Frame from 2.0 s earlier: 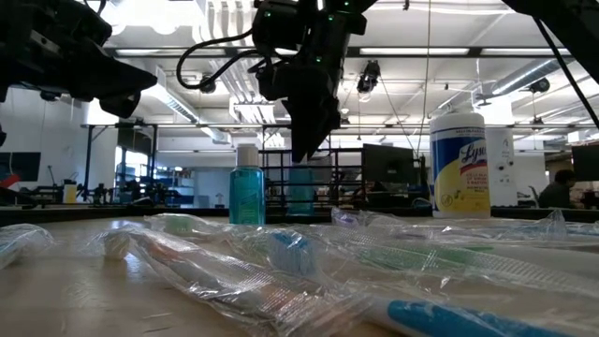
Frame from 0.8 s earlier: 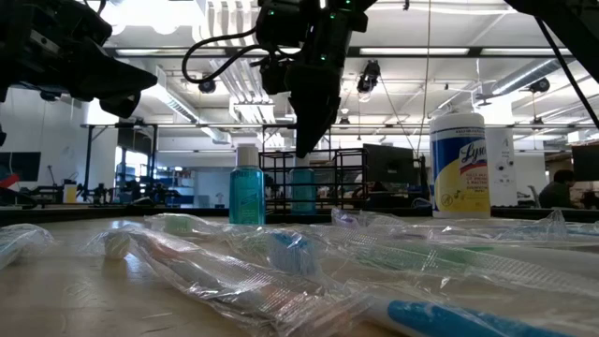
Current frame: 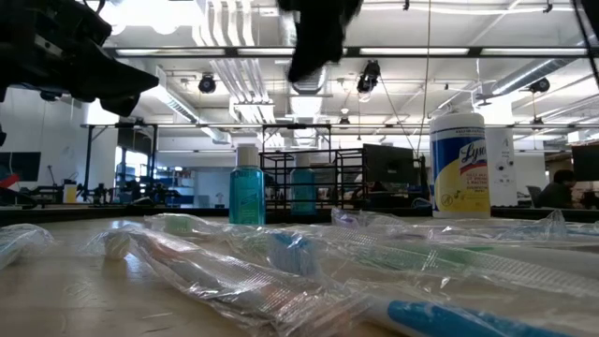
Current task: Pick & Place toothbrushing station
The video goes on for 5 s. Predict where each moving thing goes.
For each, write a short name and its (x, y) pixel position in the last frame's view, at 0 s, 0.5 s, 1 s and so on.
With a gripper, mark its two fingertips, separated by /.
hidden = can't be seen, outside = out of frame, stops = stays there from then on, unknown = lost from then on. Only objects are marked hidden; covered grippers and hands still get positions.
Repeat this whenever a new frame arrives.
robot's left gripper: (158, 90)/(156, 89) (161, 100)/(160, 100) (162, 96)/(161, 96) (162, 97)/(161, 96) (162, 96)/(161, 96) (164, 101)/(164, 100) (197, 136)/(197, 136) (235, 147)/(235, 147) (250, 173)/(250, 173) (257, 175)/(257, 175) (260, 174)/(260, 174)
robot's right gripper: (286, 69)/(289, 75) outside outside outside outside (478, 13)/(466, 30) (432, 61)/(429, 72) (374, 48)/(371, 56) (353, 135)/(354, 137) (357, 169)/(359, 169) (357, 172)/(359, 172)

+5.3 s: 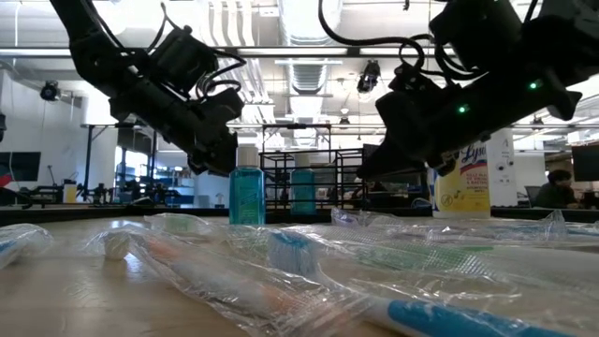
robot's left gripper: (261, 173)/(261, 173) (262, 172)/(262, 172) (262, 172)/(262, 171) (261, 172)/(262, 172) (255, 163)/(255, 162) (216, 113)/(216, 113) (165, 88)/(164, 87) (156, 99)/(155, 98) (154, 102)/(153, 101) (156, 107)/(155, 107) (154, 113)/(153, 112)
robot's right gripper: (357, 175)/(359, 176) (357, 175)/(359, 175) (357, 175)/(359, 176) (358, 178)/(360, 178) (339, 157)/(341, 158) (333, 29)/(333, 33) outside (444, 20)/(442, 23) (441, 74)/(439, 76) (376, 50)/(375, 52) (293, 14)/(290, 25)

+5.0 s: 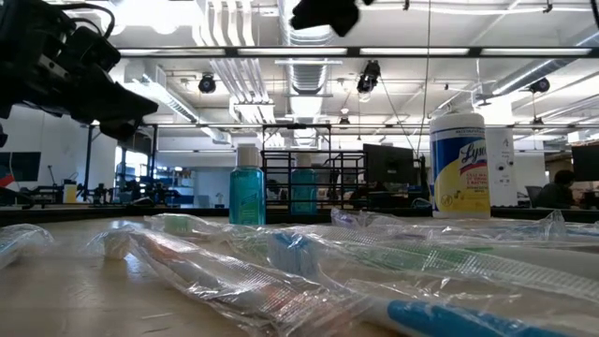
blue mouthwash bottle: (247, 186) (247, 186) (247, 186) (247, 186) (246, 186) (254, 170) (298, 86) (343, 2) (394, 5) (439, 13) (452, 34)
robot's right gripper: (293, 14)/(290, 25) (254, 45)/(245, 62) (246, 118)/(238, 127) (250, 150)/(242, 155) (242, 156)/(238, 159) (239, 151)/(238, 154) (266, 27)/(263, 35) outside outside (456, 1)/(450, 9) (469, 27)/(462, 35)

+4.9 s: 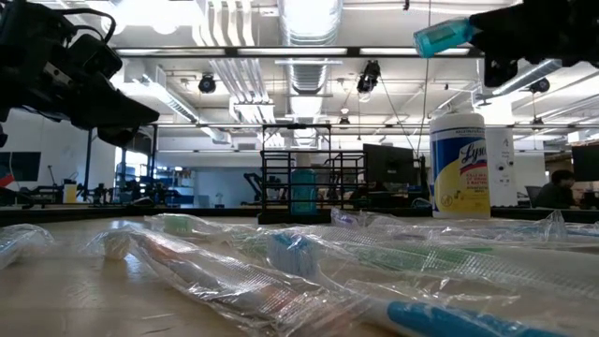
blue mouthwash bottle: (452, 34) (453, 36) (421, 31) (385, 34) (351, 60) (336, 100) (327, 115) (323, 123) (324, 124) (323, 122) (325, 131)
robot's left gripper: (155, 121)/(154, 120) (154, 121)/(154, 120) (156, 122)/(155, 121) (156, 122)/(155, 121) (156, 122)/(155, 122) (156, 123)/(155, 122) (153, 132)/(152, 132) (153, 133)/(152, 132) stops
robot's right gripper: (467, 23)/(461, 31) (467, 26)/(462, 34) (428, 15)/(427, 21) (388, 15)/(388, 20) (350, 48)/(350, 53) (334, 86)/(332, 89) (322, 97)/(320, 99) (322, 106)/(319, 108) (325, 106)/(321, 108) (326, 105)/(321, 107) (328, 119)/(322, 120)

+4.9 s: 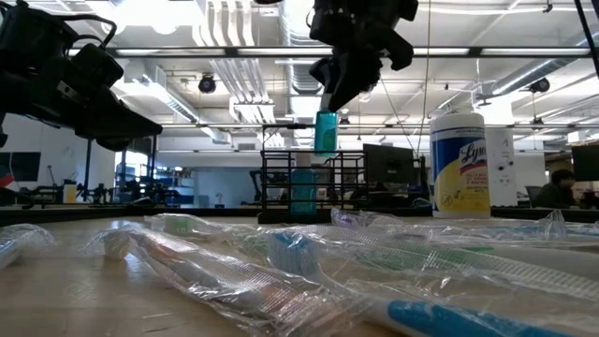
blue mouthwash bottle: (326, 125) (323, 152) (320, 179) (319, 184) stops
robot's right gripper: (328, 111)/(323, 112) (324, 140)/(319, 141) (320, 163)/(316, 165) (318, 167)/(312, 169) (325, 165)/(316, 168) (325, 154)/(316, 158) (329, 145)/(319, 150) (321, 8)/(313, 21) outside outside (449, 43)/(448, 43)

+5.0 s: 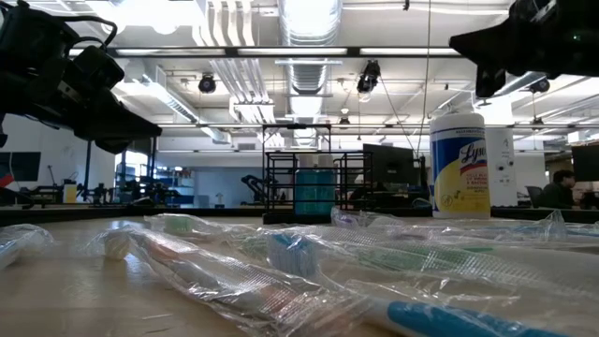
plastic-wrapped toothbrush: (495, 230) (495, 230) (495, 230) (495, 230) (495, 230) (495, 230) (495, 230) (495, 230) (487, 200) (468, 126) (448, 51)
robot's right gripper: (449, 43)/(448, 43) (461, 54)/(461, 54) (463, 67)/(463, 67) (456, 82)/(456, 82) (447, 89)/(447, 89) (462, 147)/(462, 148) (463, 174)/(466, 180) (484, 227)/(485, 225) (493, 247)/(490, 242) (461, 167)/(460, 167) (411, 13)/(411, 15)

